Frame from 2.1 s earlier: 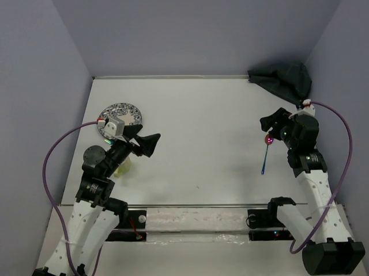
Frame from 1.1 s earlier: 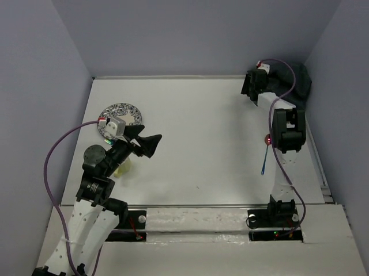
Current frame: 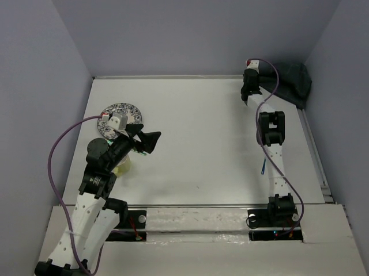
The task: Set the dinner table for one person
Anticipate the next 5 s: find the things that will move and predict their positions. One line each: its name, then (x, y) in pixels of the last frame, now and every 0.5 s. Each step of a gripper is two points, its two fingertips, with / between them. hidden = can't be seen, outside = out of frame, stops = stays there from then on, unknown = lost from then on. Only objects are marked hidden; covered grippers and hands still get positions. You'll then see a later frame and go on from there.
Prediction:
dark checked cloth placemat: (284, 82) (267, 83) (202, 110) (208, 123) (210, 125) (210, 125) (210, 125) (209, 125) (189, 131) (202, 124) (196, 92)
robot's left gripper: (144, 125)/(160, 132) (144, 124)/(160, 131) (143, 125)/(159, 126) (155, 133)/(172, 130) (158, 129)/(171, 130) (162, 132)/(171, 134) (167, 132)/(173, 133) (166, 128)/(166, 128) (141, 98)/(141, 98) (133, 79)/(133, 79) (136, 59)/(136, 59)
robot's right gripper: (257, 82)/(257, 82) (251, 67)/(251, 67) (214, 139)/(214, 139) (225, 158)/(225, 158) (229, 161)/(229, 161) (230, 161)/(230, 161) (230, 161)/(230, 161) (231, 160)/(231, 160) (246, 133)/(246, 133) (262, 95)/(262, 95) (269, 61)/(269, 61)

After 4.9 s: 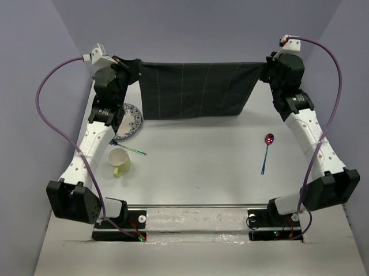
dark checked cloth placemat: (195, 90) (199, 106) (192, 132) (190, 133) (192, 133) (195, 132) stops
yellow-green mug: (119, 162) (119, 162) (108, 164) (99, 166) (99, 166) hidden hidden (102, 167) (102, 167) (103, 168) (106, 173)
robot's left gripper: (137, 60)/(137, 60) (146, 121)/(146, 121) (135, 137)/(145, 131) (145, 128)/(158, 124) (139, 105)/(158, 106) (134, 116)/(154, 116) (124, 119)/(144, 116) (110, 115)/(130, 110) (86, 115)/(109, 117) (99, 122)/(121, 125) (96, 124)/(119, 127)
robot's right gripper: (268, 64)/(268, 64) (258, 121)/(258, 121) (249, 135)/(261, 139) (238, 147)/(248, 151) (238, 155)/(240, 155) (248, 149)/(248, 149) (245, 137)/(255, 142) (189, 142)/(199, 141) (114, 146)/(125, 142) (104, 160)/(116, 156) (110, 162)/(112, 161)

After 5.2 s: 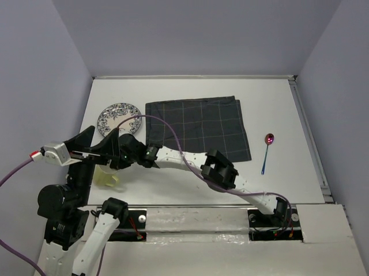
yellow-green mug: (107, 175) (147, 142) (209, 112) (230, 103) stops
robot's left gripper: (94, 125)/(117, 126) (87, 122)/(111, 124) (116, 132)/(137, 133) (115, 133)/(135, 130) (114, 133)/(134, 129) (113, 134)/(132, 129) (121, 136)/(138, 128) (107, 141)/(117, 126) (92, 138)/(99, 126) (99, 135)/(106, 126) (102, 129)/(104, 126)
robot's right gripper: (112, 166)/(113, 166) (150, 141)/(151, 141) (237, 96)/(238, 96) (239, 100)/(240, 100) (240, 101)/(241, 102) (235, 89)/(248, 92) (223, 111)/(235, 112) (214, 135)/(224, 134) (214, 139)/(223, 138) stops

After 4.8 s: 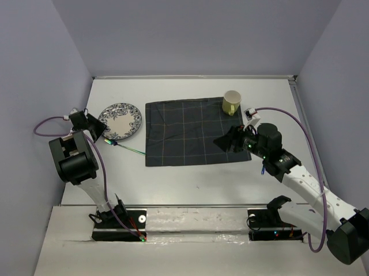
floral patterned plate: (119, 121) (122, 118) (123, 115) (122, 110) (133, 93) (188, 125) (194, 132) (198, 133) stops
robot's left gripper: (101, 131)/(105, 125) (103, 126)/(104, 125) (105, 123)/(105, 121) (104, 119)/(104, 119) (105, 100)/(105, 100) (167, 125)/(167, 125) (176, 129)/(176, 129) (179, 129)/(179, 129) (179, 127)/(180, 126) (163, 112)/(174, 107) (135, 115)/(152, 118)
robot's right gripper: (213, 141)/(222, 139) (213, 141)/(222, 140) (207, 141)/(216, 139) (198, 135)/(207, 134) (200, 134)/(209, 131) (225, 133)/(237, 131) (226, 137)/(238, 136) (222, 142)/(234, 141) (223, 144)/(235, 143) (240, 141)/(248, 143) (269, 145)/(275, 149)

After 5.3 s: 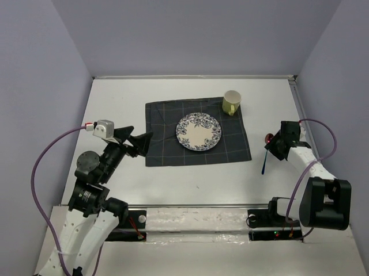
iridescent spoon: (267, 152) (268, 151) (270, 147) (259, 143) (244, 139) (229, 134) stops
robot's left gripper: (134, 126)/(152, 131) (136, 131)/(153, 139) (136, 132)/(154, 140) (137, 131)/(155, 138) (136, 131)/(154, 136) (137, 130)/(155, 135) (137, 130)/(156, 134) (136, 130)/(155, 134) (131, 129)/(150, 131) (124, 136)/(141, 129) (122, 153)/(133, 142)
robot's right gripper: (269, 148)/(274, 153) (266, 151)/(269, 153) (272, 149)/(272, 149) (237, 129)/(237, 129) (226, 131)/(226, 131) (229, 130)/(229, 130) (229, 129)/(229, 129) (227, 129)/(230, 129) (216, 119)/(219, 119) (202, 141)/(205, 140) (206, 150)/(209, 148)

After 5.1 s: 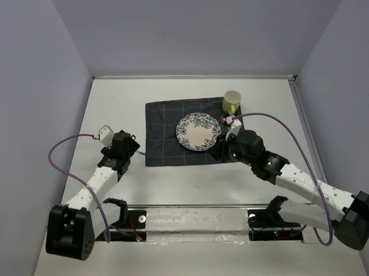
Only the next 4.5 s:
iridescent fork: (123, 147) (123, 146) (123, 145) (124, 143) (141, 131) (166, 138) (168, 136) stops
robot's left gripper: (121, 153)/(132, 143) (119, 152)/(128, 144) (121, 147)/(124, 143) (122, 143)/(122, 143) (141, 125)/(141, 125) (166, 131)/(166, 131) (170, 131)/(170, 131) (168, 130)/(168, 130) (169, 133)/(169, 133) (155, 126)/(173, 124)
robot's right gripper: (206, 150)/(209, 149) (206, 153)/(208, 152) (207, 154)/(209, 153) (211, 152)/(214, 151) (218, 150)/(221, 149) (233, 147)/(240, 147) stops

